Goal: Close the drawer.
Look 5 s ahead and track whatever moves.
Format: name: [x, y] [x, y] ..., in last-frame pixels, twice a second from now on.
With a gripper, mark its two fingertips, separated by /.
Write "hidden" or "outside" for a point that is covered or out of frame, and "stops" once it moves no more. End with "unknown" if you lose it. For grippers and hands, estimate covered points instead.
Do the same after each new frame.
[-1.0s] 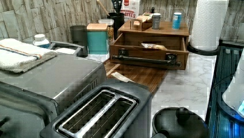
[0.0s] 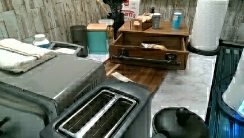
wooden drawer with metal handle: [149, 51] [149, 51] [149, 51] [149, 51] [149, 51] [149, 51] [149, 51] [150, 49] [151, 44] [152, 40] [152, 40]
black robot gripper: [117, 27]/[116, 26] [119, 37]/[118, 35] [122, 47]/[121, 45] [126, 57]/[126, 55] [132, 64]/[131, 62] [141, 73]/[140, 71] [141, 72]/[141, 70] [138, 67]/[139, 65] [144, 61]/[144, 59] [146, 54]/[146, 52] [146, 53]/[146, 51]

